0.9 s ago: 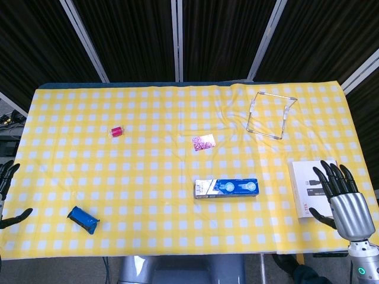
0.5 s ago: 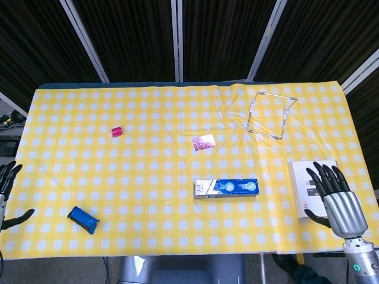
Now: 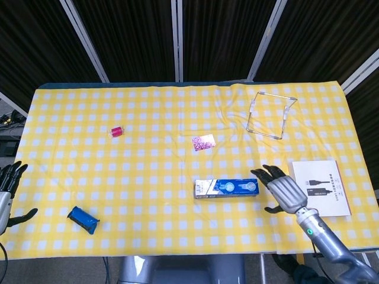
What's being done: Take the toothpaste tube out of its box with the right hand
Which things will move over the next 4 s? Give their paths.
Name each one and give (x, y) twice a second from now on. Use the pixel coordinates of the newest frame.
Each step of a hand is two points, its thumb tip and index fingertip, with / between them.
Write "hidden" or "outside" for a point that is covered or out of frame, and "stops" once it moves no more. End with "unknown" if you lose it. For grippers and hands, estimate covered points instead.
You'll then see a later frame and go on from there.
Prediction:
blue and white toothpaste box: (227, 188) (227, 188) (225, 185) (220, 173) (233, 142) (244, 127) (244, 142) (230, 177) (233, 179)
toothpaste tube: hidden hidden hidden hidden hidden (195, 137) (193, 127) stops
right robot hand: (265, 208)/(251, 171) (246, 201)/(234, 172) (235, 193)/(227, 175) (234, 180)/(223, 162) (249, 148)/(225, 141) (257, 136)/(226, 136) (259, 146)/(235, 140) (243, 185)/(227, 158) (257, 189)/(237, 155)

